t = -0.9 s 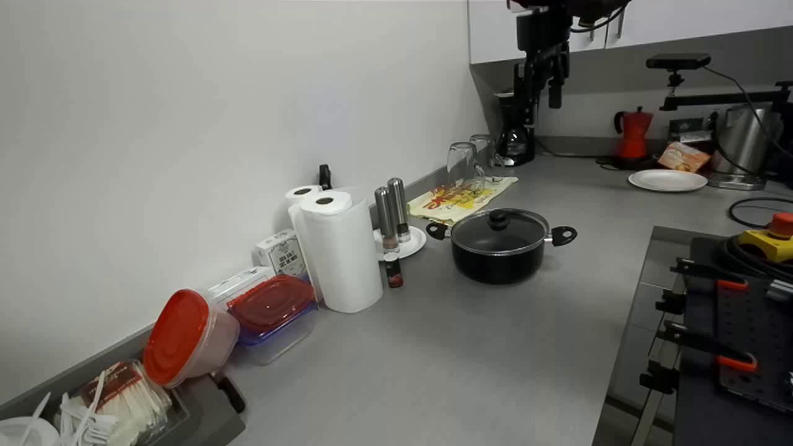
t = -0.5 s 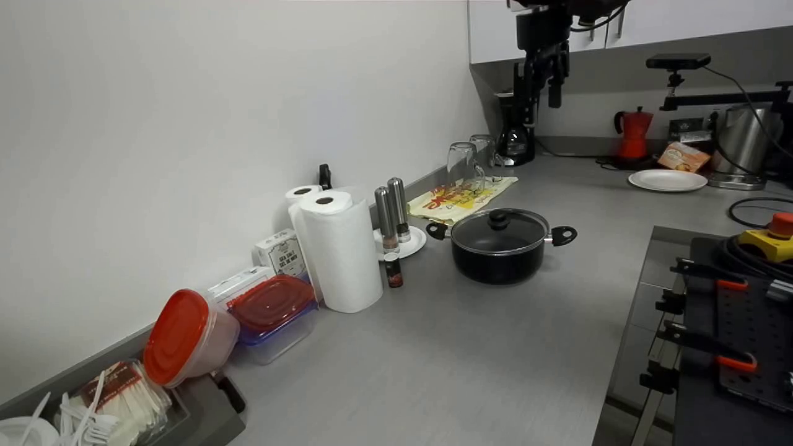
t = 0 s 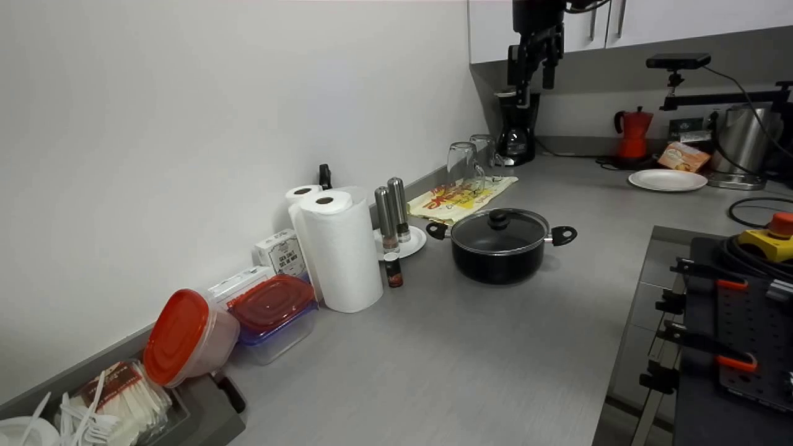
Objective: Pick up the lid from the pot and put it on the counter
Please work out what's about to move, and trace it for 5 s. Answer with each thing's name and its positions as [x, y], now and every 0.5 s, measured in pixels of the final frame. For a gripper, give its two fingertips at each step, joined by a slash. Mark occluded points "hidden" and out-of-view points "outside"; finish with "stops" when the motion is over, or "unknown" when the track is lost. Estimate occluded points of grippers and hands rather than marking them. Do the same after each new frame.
glass lid with black knob: [499, 230] [499, 230] [499, 230] [499, 230] [499, 230] [499, 230] [499, 230] [499, 230] [503, 229] [496, 219] [464, 189]
gripper: [547, 89]/[523, 107] [504, 60]/[478, 75] [492, 145]/[470, 162] [504, 186]/[484, 205] [516, 193]/[496, 212] [510, 195]/[490, 213] [507, 196]/[488, 215] [511, 204]/[494, 222] [508, 210]/[498, 220] [503, 201]/[493, 210] [473, 165]/[462, 175]

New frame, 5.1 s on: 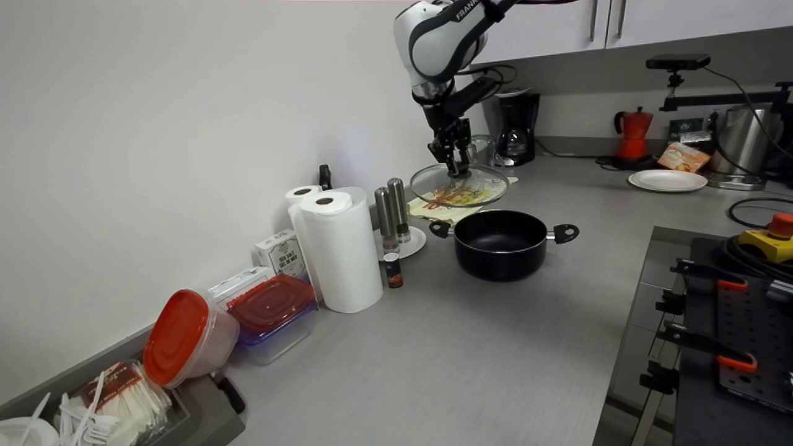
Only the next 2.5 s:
glass lid with black knob: [460, 185] [434, 238] [409, 291] [425, 353] [410, 367] [406, 368]
gripper: [467, 164]/[457, 174] [418, 185]/[411, 198] [407, 258]/[405, 277] [420, 321]/[421, 342] [409, 334]/[407, 355] [411, 313]/[410, 348]

